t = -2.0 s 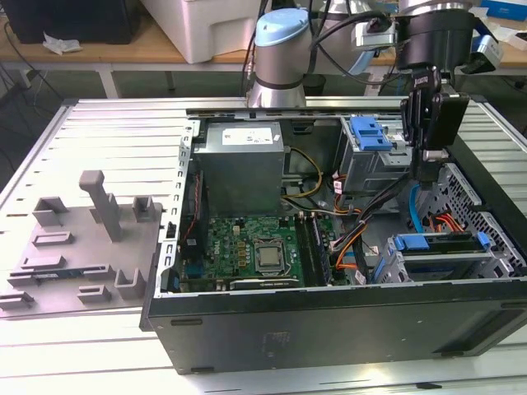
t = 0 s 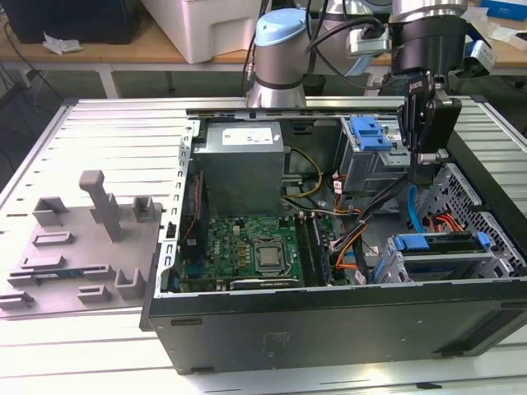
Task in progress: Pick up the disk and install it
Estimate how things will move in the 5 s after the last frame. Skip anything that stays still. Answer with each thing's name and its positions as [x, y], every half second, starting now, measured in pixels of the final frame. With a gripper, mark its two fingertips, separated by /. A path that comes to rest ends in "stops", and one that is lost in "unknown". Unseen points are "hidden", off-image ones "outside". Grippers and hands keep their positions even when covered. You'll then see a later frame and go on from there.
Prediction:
black SATA cable connector: [422, 184] [422, 184] [423, 186] [425, 188] [426, 188] [427, 187] [427, 187] [429, 189] [431, 192] [433, 195] [435, 200]
gripper: [421, 182]/[423, 183] [421, 182]/[423, 183] [421, 182]/[423, 183] [423, 186]/[425, 187] [426, 186]/[428, 187] [426, 183]/[428, 184] [426, 182]/[427, 183] [426, 183]/[428, 184] [428, 186]/[430, 188] [431, 190]/[433, 192] [434, 194]/[436, 196]

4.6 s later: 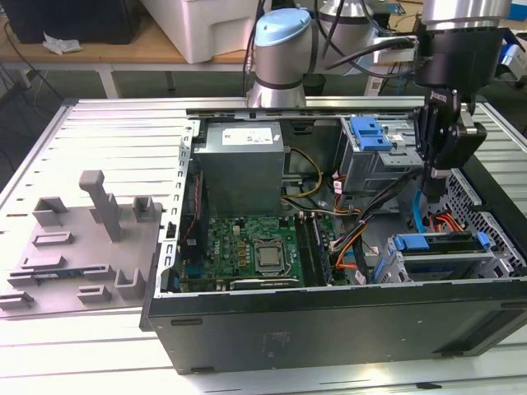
black SATA cable connector: [433, 196] [436, 202] [437, 206] [439, 211] [440, 215] [441, 219] [443, 221] [444, 223] stops
gripper: [431, 191]/[433, 193] [435, 196]/[437, 198] [437, 201]/[439, 204] [439, 205]/[441, 208] [441, 209]/[443, 212] [442, 214]/[444, 217] [443, 216]/[445, 219] stops

